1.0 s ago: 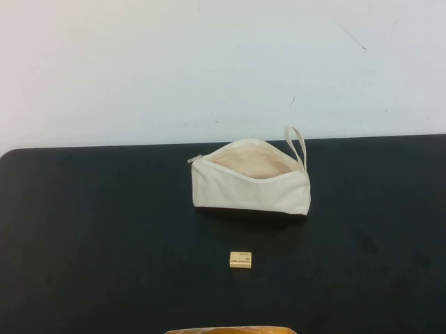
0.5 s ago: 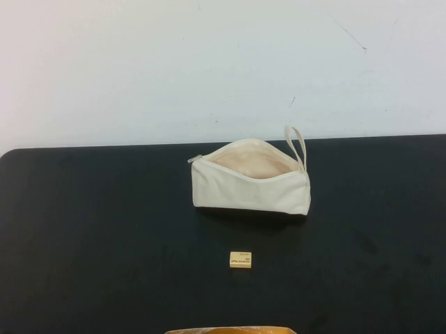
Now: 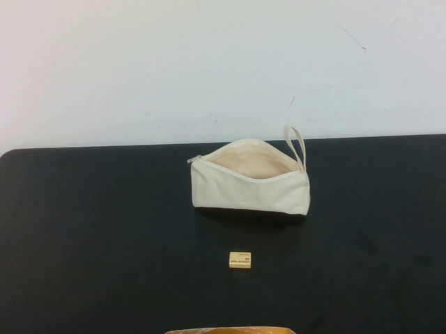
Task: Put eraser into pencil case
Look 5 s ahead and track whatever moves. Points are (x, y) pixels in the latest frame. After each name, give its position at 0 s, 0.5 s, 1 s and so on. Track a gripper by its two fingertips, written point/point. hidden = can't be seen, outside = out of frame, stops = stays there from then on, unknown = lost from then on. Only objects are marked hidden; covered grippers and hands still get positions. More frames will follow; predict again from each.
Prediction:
robot's left gripper: outside (25, 242)/(25, 242) (119, 213)/(119, 213) (206, 243)/(207, 243) (208, 249)/(230, 261) (234, 252)/(261, 265) (229, 259)/(257, 271) (232, 264)/(250, 271) (231, 155)/(252, 165) (226, 107)/(247, 114) (230, 141)/(249, 145)

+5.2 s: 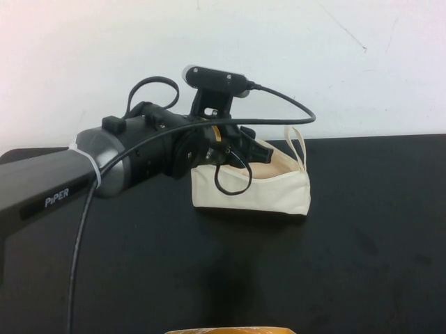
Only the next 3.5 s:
robot's left gripper: (234, 143)/(253, 148) (224, 128)/(245, 135) (145, 113)/(145, 114) (6, 216)/(7, 216) outside outside outside outside

